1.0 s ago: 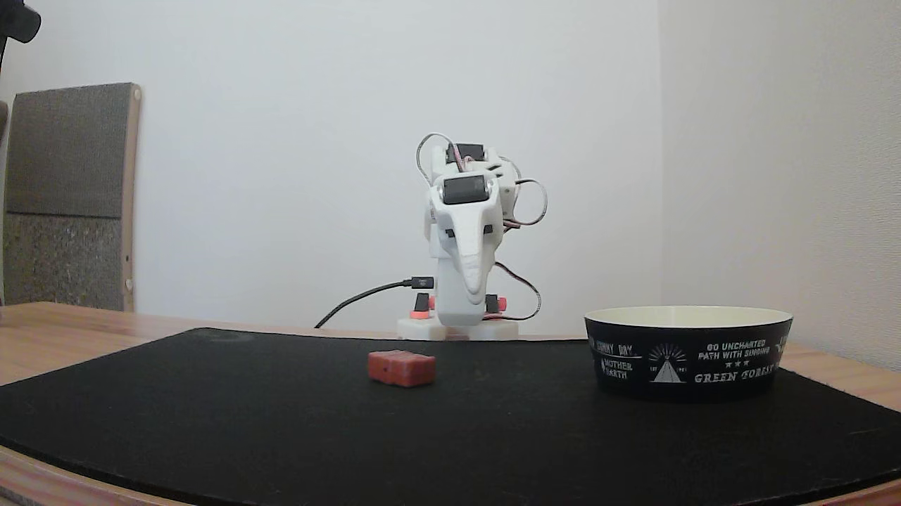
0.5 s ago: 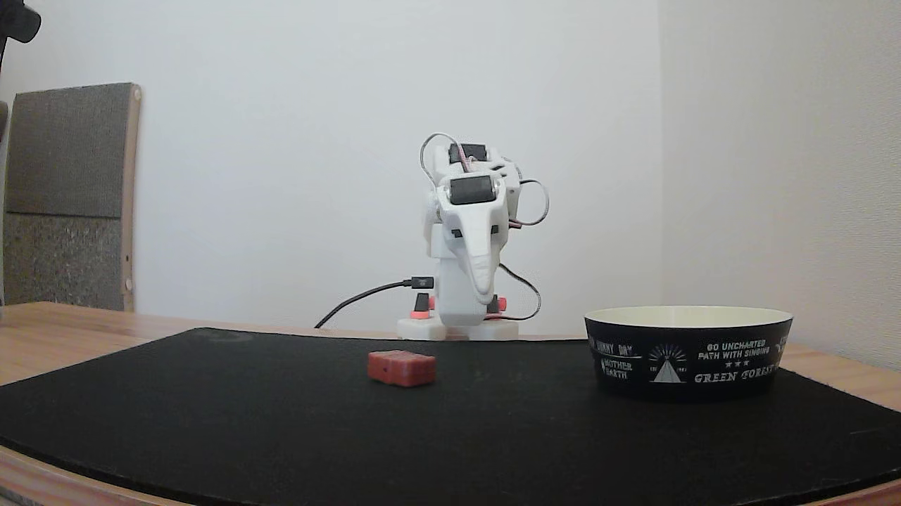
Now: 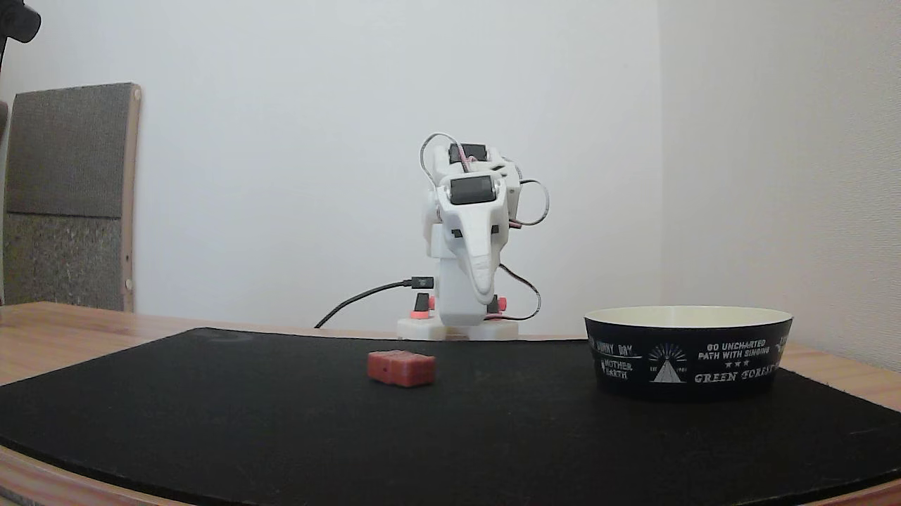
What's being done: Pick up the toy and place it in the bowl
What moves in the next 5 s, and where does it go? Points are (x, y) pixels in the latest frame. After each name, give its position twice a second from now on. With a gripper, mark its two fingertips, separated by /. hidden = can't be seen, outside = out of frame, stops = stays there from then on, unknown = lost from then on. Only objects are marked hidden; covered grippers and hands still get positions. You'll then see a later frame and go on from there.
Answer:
red toy block: (401, 368) (401, 368) (401, 368) (401, 368) (401, 368) (401, 368) (437, 350) (525, 304) (614, 259) hidden hidden
white robot gripper: (484, 292)/(486, 302) (477, 234)/(486, 303) (430, 263)/(459, 315) (373, 314)/(426, 329) (340, 361)/(408, 348) (354, 381)/(420, 363) (404, 365)/(456, 349) (517, 312)/(530, 306) (629, 259)/(604, 264) (656, 215)/(619, 301) (477, 249)/(479, 254)

